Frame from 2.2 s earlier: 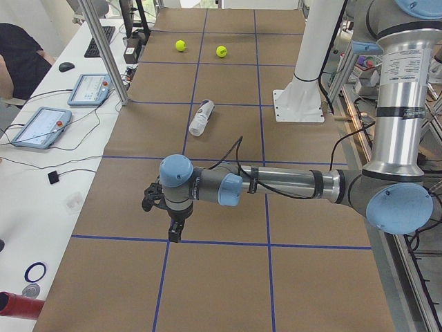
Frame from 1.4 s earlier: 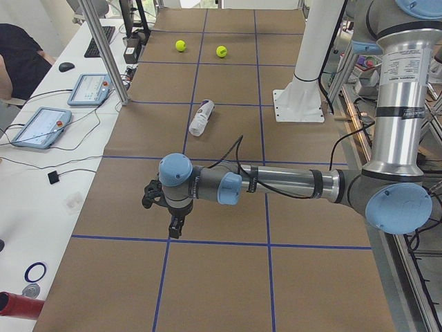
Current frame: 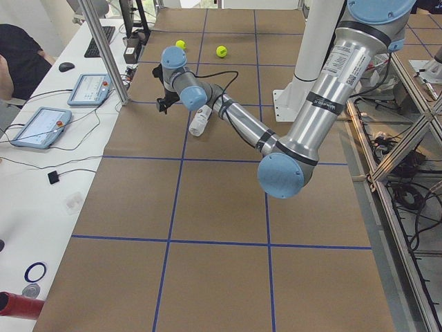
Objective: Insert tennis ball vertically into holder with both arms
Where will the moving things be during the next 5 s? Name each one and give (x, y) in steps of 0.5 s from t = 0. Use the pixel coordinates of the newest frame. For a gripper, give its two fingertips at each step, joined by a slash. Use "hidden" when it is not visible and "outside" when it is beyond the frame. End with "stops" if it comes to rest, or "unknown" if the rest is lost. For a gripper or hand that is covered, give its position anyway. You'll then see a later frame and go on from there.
robot's left gripper: (167, 112)/(184, 104) (179, 91)/(197, 89) (183, 82)/(199, 88) (194, 83)/(209, 90) (202, 91)/(217, 97) (204, 96)/(219, 101) (202, 97)/(217, 102) (201, 99)/(215, 104) stops

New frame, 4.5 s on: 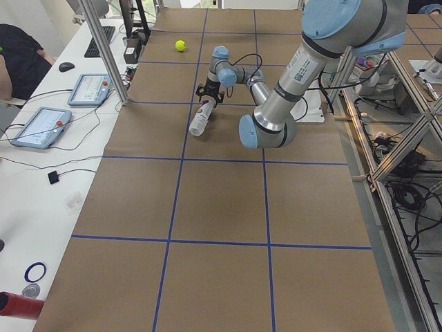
clear tennis ball can: (201, 118) (200, 115) (200, 113) (198, 108) (195, 98) (192, 88) (192, 95) (192, 108) (196, 127) (193, 139) (191, 150)
robot's left gripper: (201, 102)/(215, 107) (201, 103)/(215, 108) (202, 102)/(214, 107) (199, 94)/(211, 98) (190, 69)/(202, 74) (186, 66)/(198, 66) (182, 72)/(194, 66) (184, 95)/(197, 88) (189, 119)/(202, 112) (186, 136)/(199, 127) (185, 141)/(197, 132)

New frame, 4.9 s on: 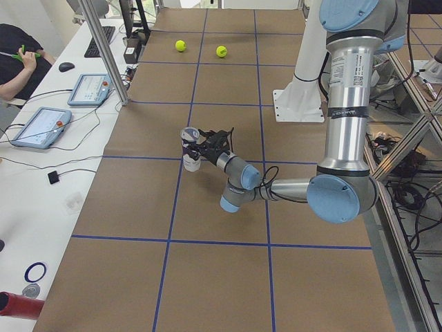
clear tennis ball can: (191, 149) (190, 152) (189, 155) (188, 153) (186, 148) (185, 144) (182, 119) (179, 91) (185, 89) (190, 88) (190, 88)
robot's left gripper: (185, 140)/(198, 131) (184, 145)/(197, 136) (183, 147)/(196, 138) (182, 149)/(195, 140) (182, 151)/(195, 142) (179, 140)/(192, 130) (168, 109)/(181, 101) (172, 81)/(183, 73) (177, 75)/(187, 67) (180, 77)/(190, 69) (182, 79)/(194, 70)

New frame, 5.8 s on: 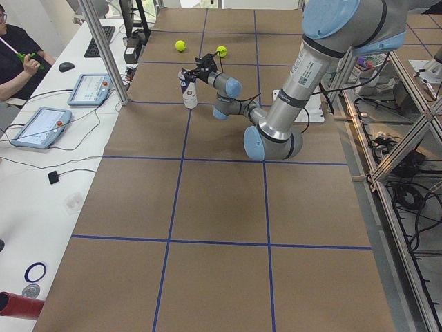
yellow tennis ball: (221, 51) (221, 51) (221, 51) (221, 51) (221, 51) (221, 51) (221, 51) (219, 50) (216, 48) (212, 46) (207, 44)
robot's left gripper: (183, 70)/(195, 61) (181, 76)/(193, 66) (182, 98)/(194, 88) (183, 104)/(195, 94) (183, 106)/(194, 96) (182, 108)/(194, 98) (182, 110)/(194, 100) (182, 111)/(194, 102) (183, 111)/(194, 101) (184, 112)/(196, 103) (191, 107)/(203, 98)
robot's right gripper: (213, 5)/(213, 1) (213, 5)/(213, 1) (213, 12)/(213, 7) (215, 33)/(215, 28) (219, 45)/(218, 39) (223, 51)/(222, 45) (225, 55)/(223, 49) (222, 58)/(221, 52) (221, 57)/(220, 53) (215, 51)/(213, 47) (205, 48)/(204, 44)

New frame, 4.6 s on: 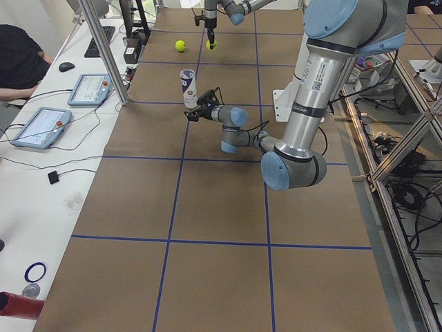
yellow tennis ball: (211, 45) (206, 44) (200, 43) (194, 42) (192, 42) (190, 42) (188, 43) (186, 45) (185, 48) (185, 53) (185, 59)
robot's left gripper: (185, 112)/(197, 103) (193, 104)/(204, 95) (193, 99)/(204, 90) (192, 97)/(202, 89) (190, 98)/(201, 90) (187, 95)/(197, 88) (184, 97)/(195, 90) (185, 95)/(195, 88) stops
robot's right gripper: (212, 50)/(211, 46) (203, 48)/(202, 44) (197, 47)/(197, 44) (194, 47)/(194, 44) (191, 46)/(191, 43) (188, 46)/(189, 44) (187, 48)/(187, 46) (186, 50)/(186, 48) (182, 52)/(183, 50) (182, 60)/(183, 57) (183, 65)/(184, 62)

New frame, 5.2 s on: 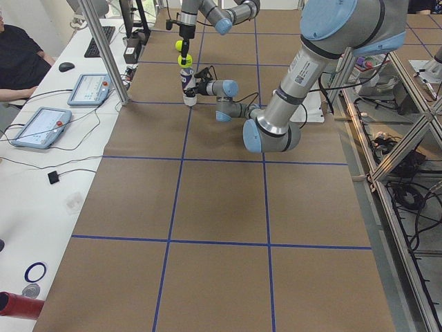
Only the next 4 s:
yellow tennis ball: (185, 61) (186, 67) (187, 74) (187, 84) (188, 94) (188, 100) stops
robot's right gripper: (183, 66)/(184, 62) (184, 68)/(185, 65) (184, 67)/(185, 62) (183, 66)/(184, 61) (176, 58)/(176, 51) (169, 44)/(168, 36) (171, 38)/(169, 30) (177, 42)/(174, 34) (183, 50)/(179, 42)

